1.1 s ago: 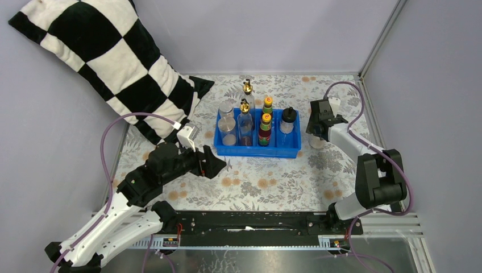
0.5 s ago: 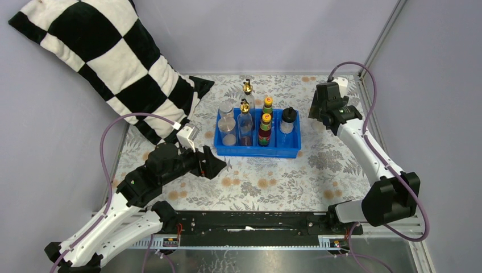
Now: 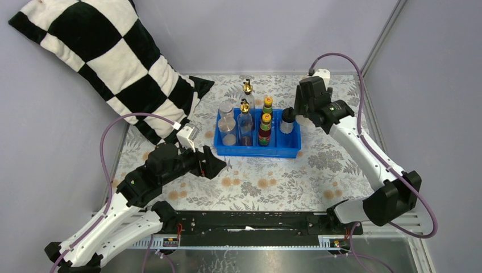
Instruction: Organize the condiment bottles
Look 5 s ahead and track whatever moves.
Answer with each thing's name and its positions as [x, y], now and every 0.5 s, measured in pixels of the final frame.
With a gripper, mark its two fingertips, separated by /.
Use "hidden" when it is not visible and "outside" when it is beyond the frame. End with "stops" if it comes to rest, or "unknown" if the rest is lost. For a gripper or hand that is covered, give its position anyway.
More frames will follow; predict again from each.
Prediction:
black-lidded spice shaker: [305, 112] [287, 121] [287, 130] [286, 132] [285, 134] hidden hidden hidden hidden [285, 135] [285, 135]
robot's right gripper: [300, 107]/[317, 108] [284, 115]/[301, 114] [285, 124]/[301, 123] [283, 125]/[299, 124] [281, 132]/[297, 131] [279, 133]/[294, 132] [278, 133]/[293, 132] [278, 132]/[293, 131] [278, 130]/[298, 129] [296, 128]/[316, 129] [297, 156]/[309, 157]

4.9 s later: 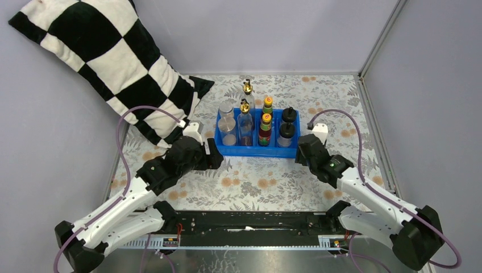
black-lidded spice shaker: [285, 135] [285, 135] [285, 134] [285, 126] [284, 119] stops
blue divided bin: [257, 133] [257, 133] [257, 133] [256, 127] [257, 119] stops
black-lidded spice shaker: [288, 120] [288, 120] [288, 118] [286, 112] [285, 105] stops
yellow-capped sauce bottle: [265, 130] [265, 130] [265, 129] [265, 122] [264, 115] stops
yellow-capped sauce bottle: [267, 112] [267, 112] [267, 111] [266, 106] [265, 99] stops
glass bottle with gold spout: [246, 125] [246, 125] [246, 124] [246, 118] [246, 110] stops
glass bottle with gold spout: [249, 104] [249, 104] [248, 103] [247, 98] [247, 91] stops
clear jar with silver lid: [227, 131] [227, 131] [228, 130] [228, 125] [229, 117] stops
clear jar with silver lid: [227, 116] [227, 116] [226, 116] [226, 110] [227, 103] stops
robot's left gripper: [206, 157]/[222, 156] [204, 162]/[221, 159] [211, 158]/[229, 156] [212, 148]/[230, 146] [211, 139]/[228, 137] [204, 133]/[223, 129] [209, 140]/[229, 139] [190, 138]/[209, 141] [189, 145]/[209, 148] stops
robot's right gripper: [299, 153]/[311, 154] [290, 157]/[301, 158] [284, 155]/[295, 156] [287, 147]/[298, 148] [286, 140]/[297, 142] [284, 137]/[299, 139] [288, 140]/[308, 142] [293, 145]/[313, 145] stops

